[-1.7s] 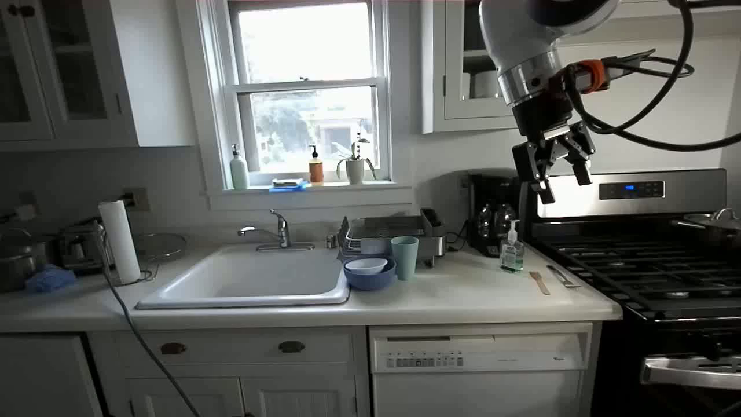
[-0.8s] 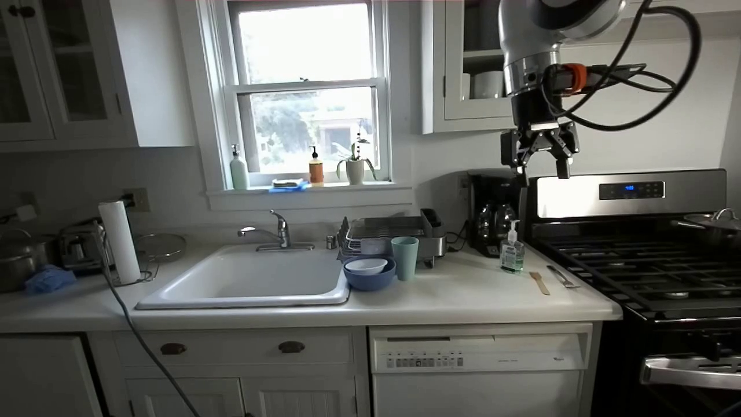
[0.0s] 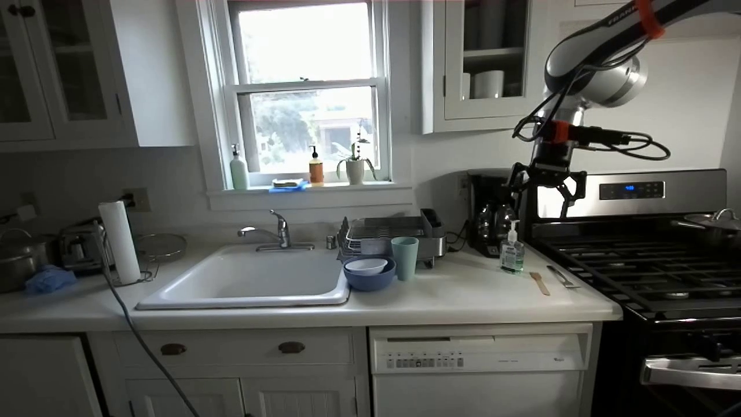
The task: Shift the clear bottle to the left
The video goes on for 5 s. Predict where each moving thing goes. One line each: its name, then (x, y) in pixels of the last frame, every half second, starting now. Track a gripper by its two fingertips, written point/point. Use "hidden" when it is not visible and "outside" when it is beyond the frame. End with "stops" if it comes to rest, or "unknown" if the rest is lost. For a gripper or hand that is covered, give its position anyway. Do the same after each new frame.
clear pump bottle: (512, 250) (512, 250) (512, 250) (512, 250) (512, 250) (512, 250) (512, 250) (512, 250) (512, 250) (510, 249) (494, 240)
gripper: (561, 217)/(519, 210) (540, 217)/(504, 205) (539, 217)/(504, 204) (533, 225)/(501, 215) (536, 222)/(507, 213) (526, 230)/(499, 223) (521, 234)/(496, 227) (522, 236)/(499, 229) (519, 238)/(505, 234) (515, 236)/(508, 234) (503, 224)/(496, 222)

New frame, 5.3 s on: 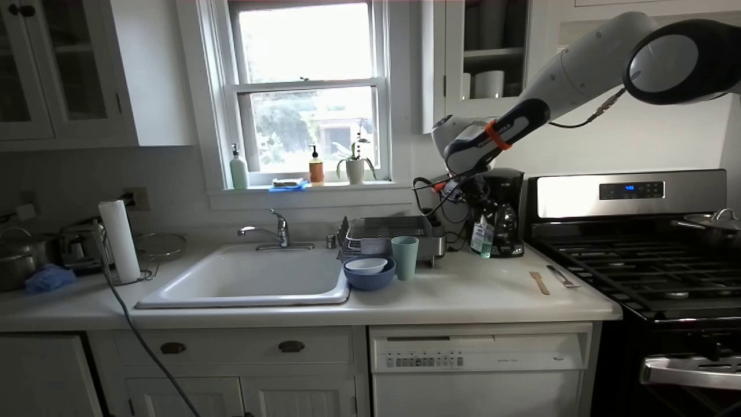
clear pump bottle: (483, 234) (475, 236) (473, 235) (469, 234) (465, 235) (461, 237) (459, 239) stops
gripper: (490, 221)/(485, 218) (482, 225)/(479, 221) (481, 225)/(478, 221) (473, 224)/(470, 220) (472, 223)/(469, 220) (465, 226)/(462, 222) (465, 228)/(461, 224) (465, 228)/(459, 220) (464, 228)/(455, 218) (462, 225)/(451, 214) (456, 215)/(442, 206)

